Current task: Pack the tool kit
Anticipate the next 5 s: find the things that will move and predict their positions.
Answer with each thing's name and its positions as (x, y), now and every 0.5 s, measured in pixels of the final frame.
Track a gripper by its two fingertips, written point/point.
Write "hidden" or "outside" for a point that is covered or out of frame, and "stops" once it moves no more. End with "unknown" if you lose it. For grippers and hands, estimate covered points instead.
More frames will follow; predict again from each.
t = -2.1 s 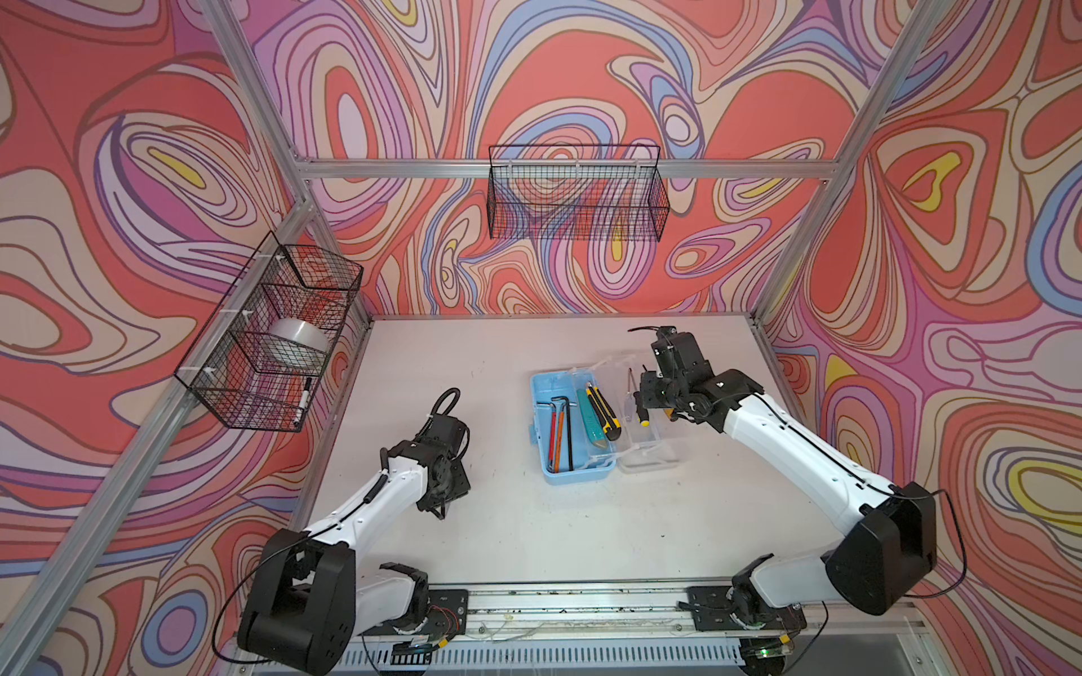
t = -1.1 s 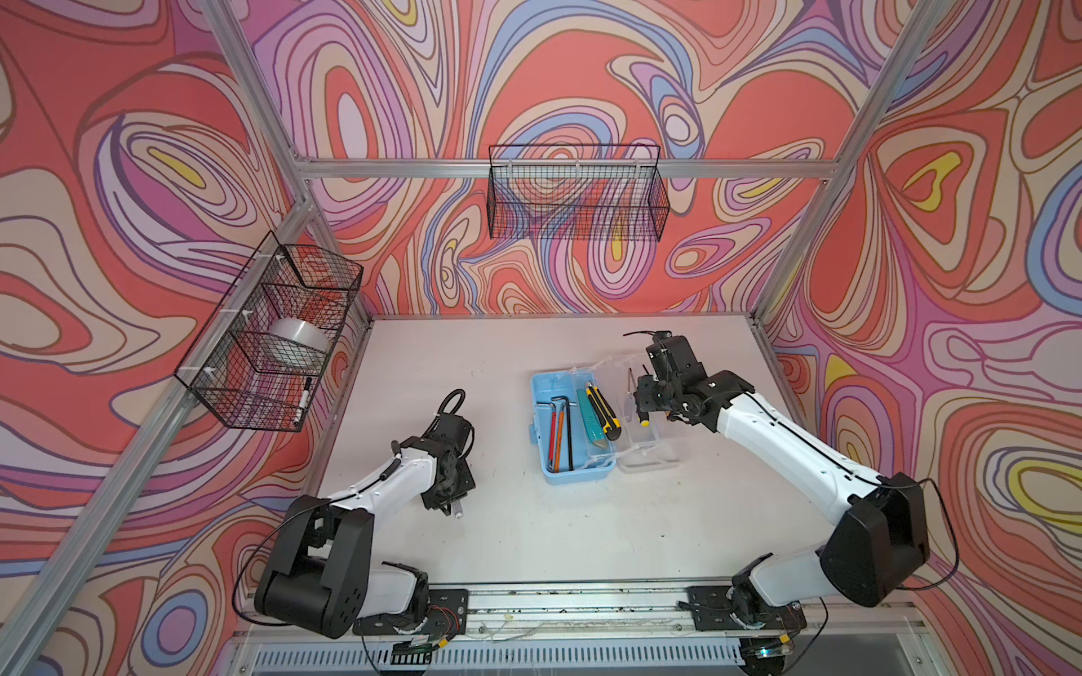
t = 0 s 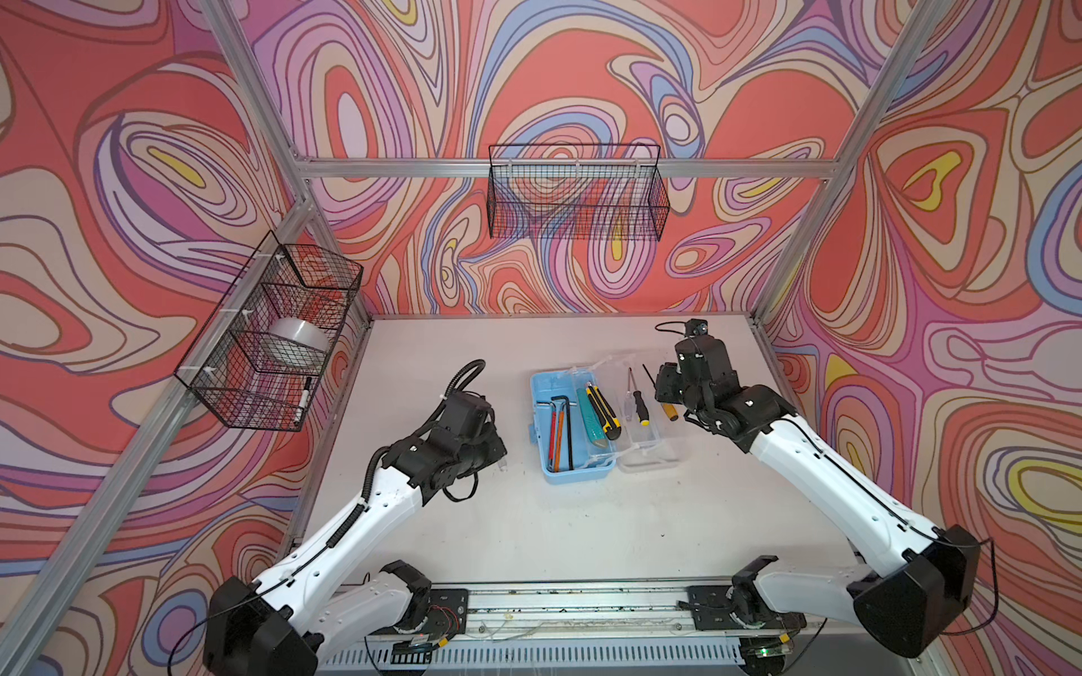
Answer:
small clear-handled screwdriver: (499, 460) hidden hidden hidden hidden hidden (620, 390) stops
robot's left gripper: (494, 446)/(499, 443) (605, 390)/(609, 388) (653, 395)/(658, 393) (660, 398)/(665, 396) (654, 402)/(669, 396) (625, 388)/(666, 379) (526, 383)/(570, 382) (491, 410)/(528, 403) (514, 406)/(543, 399) (525, 400)/(545, 395) (535, 396)/(536, 395)
robot's right gripper: (662, 372)/(675, 373) (685, 361)/(698, 364) (702, 360)/(717, 363) (705, 361)/(720, 364) (702, 363)/(717, 366) (706, 366)/(723, 370) (725, 391)/(748, 401) (713, 435)/(728, 445) (690, 440)/(703, 450) (678, 445)/(687, 453) (676, 445)/(676, 445)

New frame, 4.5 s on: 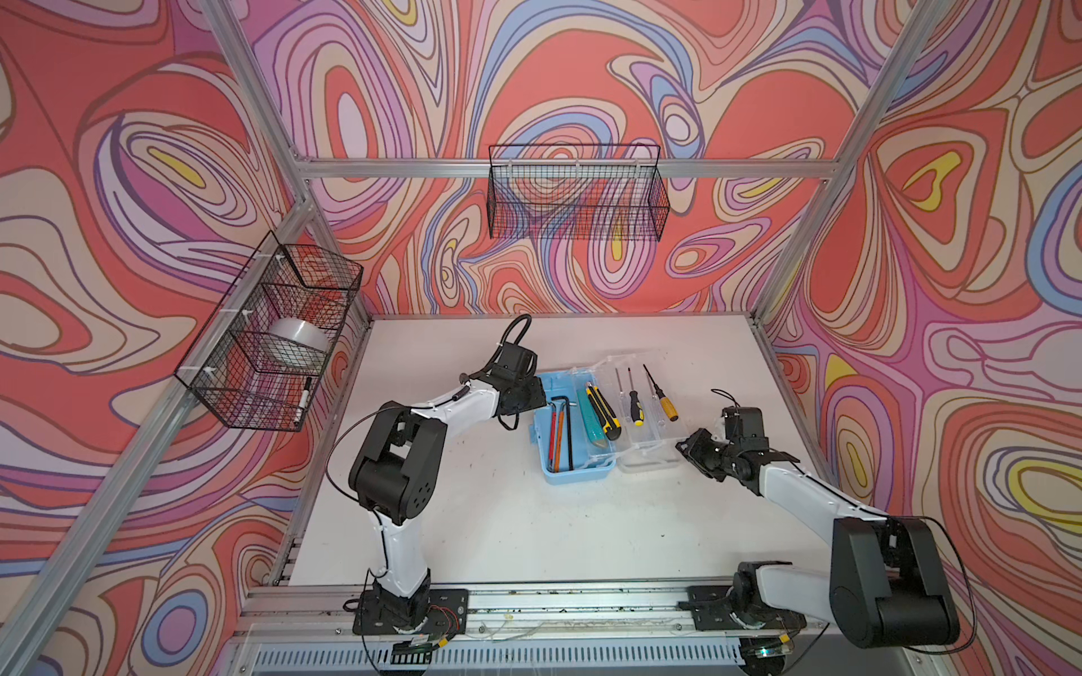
blue toolbox with clear lid: (605, 419) (605, 418) (605, 418) (602, 417) (590, 416) stops
small clear-handled screwdriver: (620, 390) (620, 389) (619, 388) (608, 384) (585, 385) (568, 389) hidden hidden hidden hidden hidden
robot's left gripper: (525, 401)/(544, 395) (534, 395)/(536, 394) (541, 397)/(542, 397) (540, 398)/(542, 397) (537, 397)/(539, 396) (535, 400)/(545, 397) (539, 409)/(549, 405) (541, 409)/(554, 404) (498, 393)/(537, 383) (480, 442)/(518, 435) (494, 461)/(531, 460)
robot's right gripper: (678, 446)/(686, 453) (675, 444)/(675, 444) (683, 440)/(683, 441) (683, 432)/(684, 433) (656, 400)/(657, 400) (613, 394)/(615, 394) (562, 422)/(572, 419) (546, 424)/(560, 420) (602, 381)/(617, 382) (629, 386)/(641, 390) (620, 401)/(628, 405)

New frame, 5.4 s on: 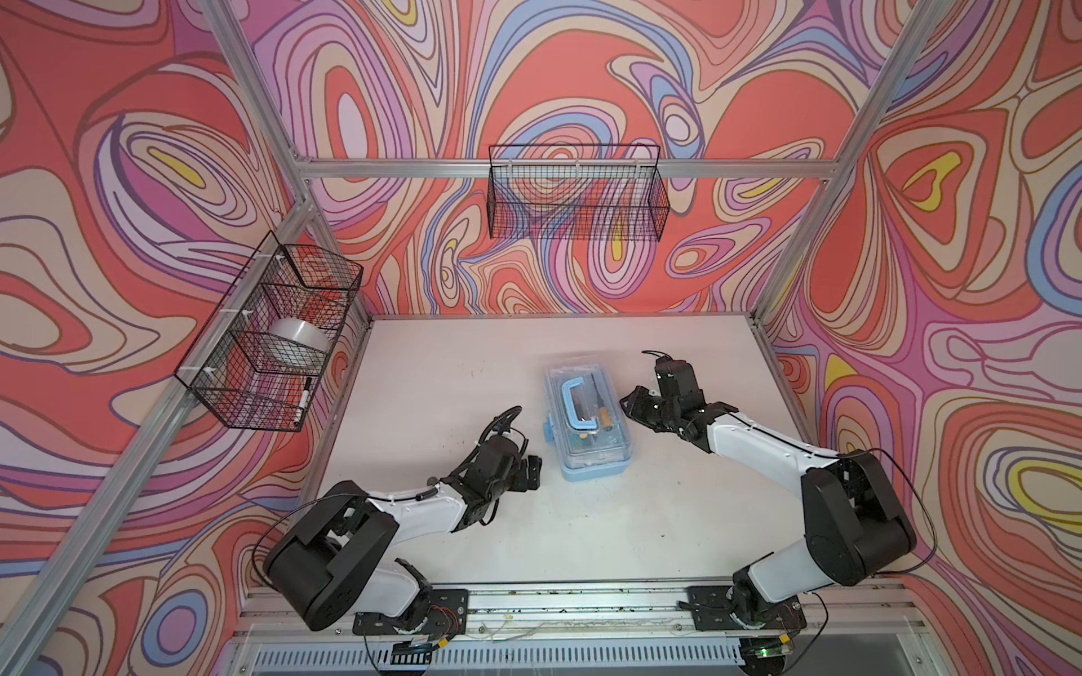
robot's left gripper: (506, 460)/(540, 462) (517, 448)/(550, 451) (521, 437)/(554, 437) (517, 436)/(549, 436) (510, 429)/(542, 427) (507, 425)/(537, 421) (512, 422)/(541, 418) (514, 419)/(541, 414) stops

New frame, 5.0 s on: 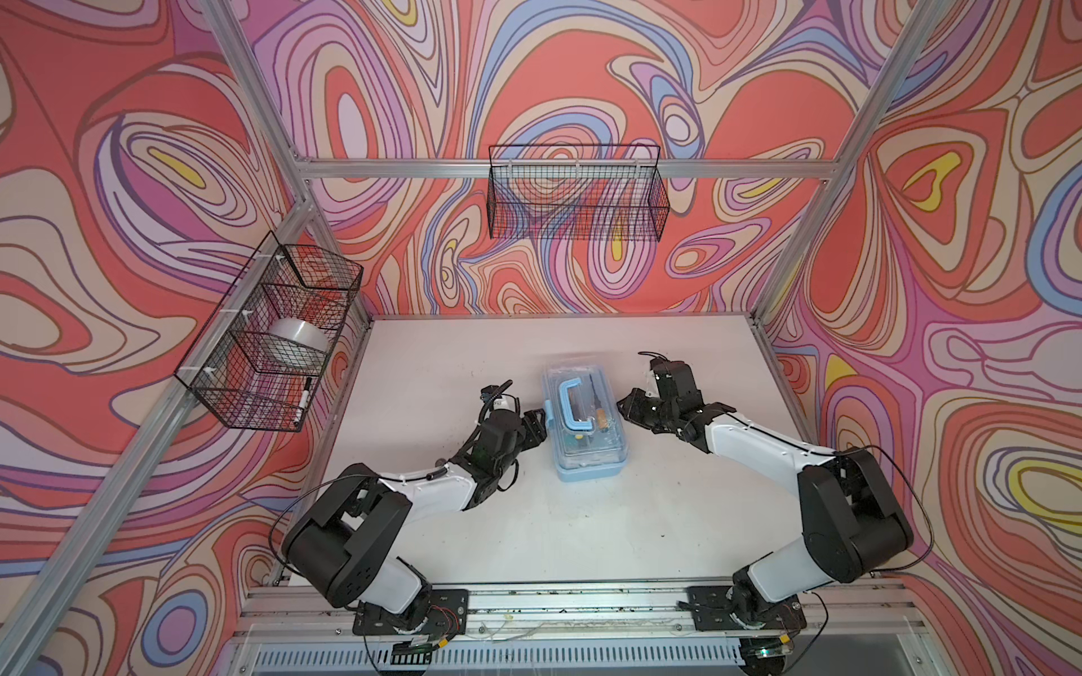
robot's left gripper: (522, 420)/(544, 413) (530, 418)/(547, 411) (540, 417)/(551, 413) stops

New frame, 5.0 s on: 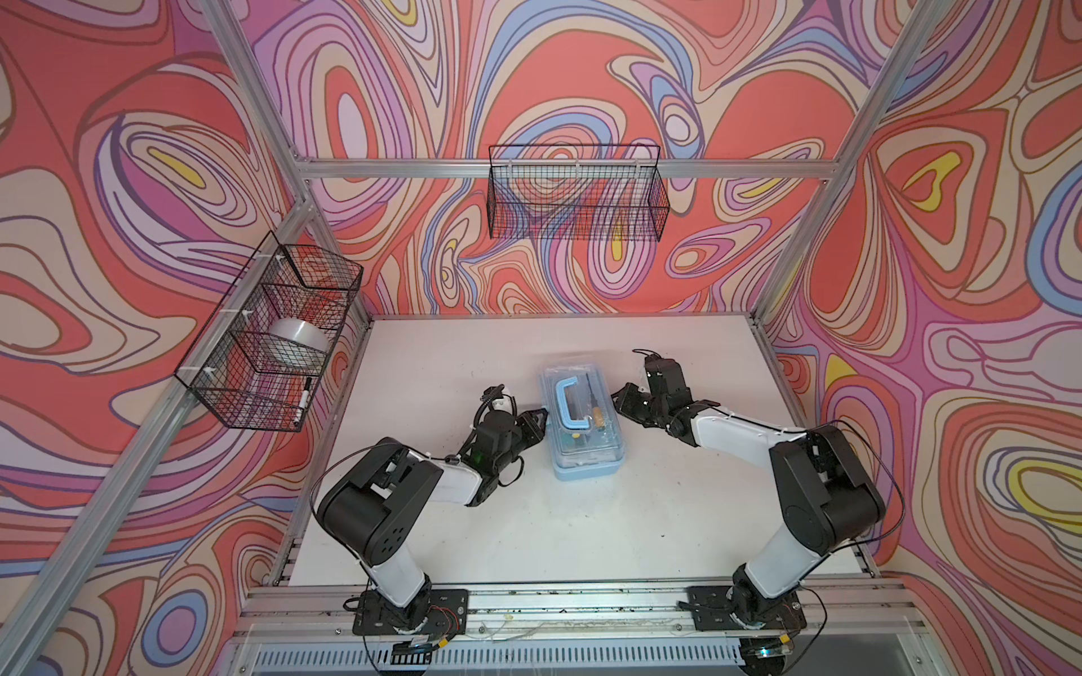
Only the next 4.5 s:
robot's left gripper: (540, 418)/(548, 413) (541, 415)/(548, 410) (542, 414)/(547, 409) (543, 413)/(548, 408) (537, 412)/(543, 407) (515, 416)/(532, 407) (452, 415)/(490, 404) (416, 423)/(461, 413) (380, 437)/(421, 422) (407, 413)/(448, 407)
robot's right gripper: (608, 400)/(613, 403) (608, 399)/(612, 401) (607, 397)/(611, 400) (606, 395)/(609, 397) (605, 404)/(609, 407) (610, 417)/(619, 422) (656, 387)/(690, 397) (677, 388)/(719, 395) (686, 399)/(727, 405) (692, 387)/(732, 393)

